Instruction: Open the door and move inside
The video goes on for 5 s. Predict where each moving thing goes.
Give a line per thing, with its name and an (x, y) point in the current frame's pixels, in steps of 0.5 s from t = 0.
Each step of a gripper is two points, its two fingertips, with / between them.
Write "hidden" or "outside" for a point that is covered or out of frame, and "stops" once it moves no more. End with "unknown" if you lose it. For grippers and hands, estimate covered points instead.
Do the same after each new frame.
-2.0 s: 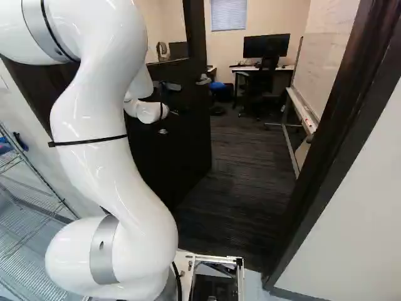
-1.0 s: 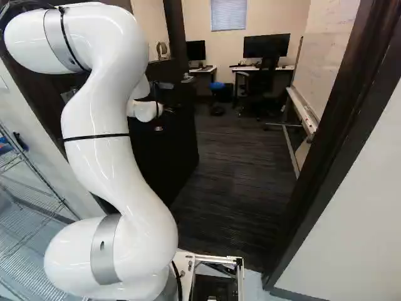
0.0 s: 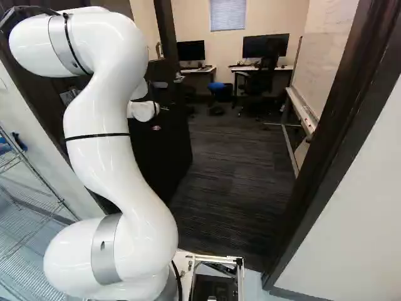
black two-finger gripper: (156, 102)/(174, 102) (153, 102)/(171, 102) (154, 101)/(172, 102) (156, 101)/(174, 102) (160, 100)/(179, 101) (165, 101)/(185, 102) (170, 102)/(192, 102) (175, 103)/(198, 103) (180, 103)/(204, 104) (185, 104)/(210, 105) (186, 105)/(211, 105)

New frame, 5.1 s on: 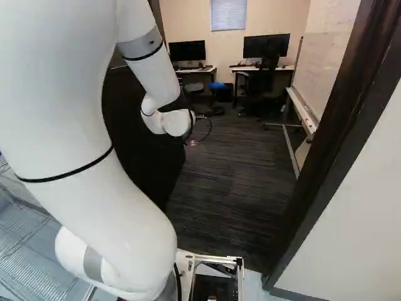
dark wooden door with glass window: (130, 89) (130, 89) (130, 89) (130, 89) (130, 89) (129, 90) (126, 92) (123, 94) (116, 99) (107, 105) (97, 113)
black two-finger gripper: (187, 105)/(212, 105) (183, 111)/(210, 111) (178, 118)/(206, 120) (172, 129)/(202, 130) (169, 137)/(200, 138) (168, 139)/(200, 140) stops

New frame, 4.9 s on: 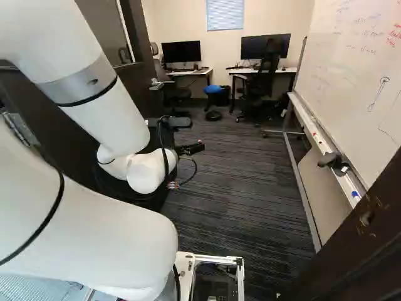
dark wooden door with glass window: (99, 112) (91, 118) (82, 126) (70, 136) (61, 144) (54, 153) (43, 165) (30, 181) (16, 205) (6, 223) hidden

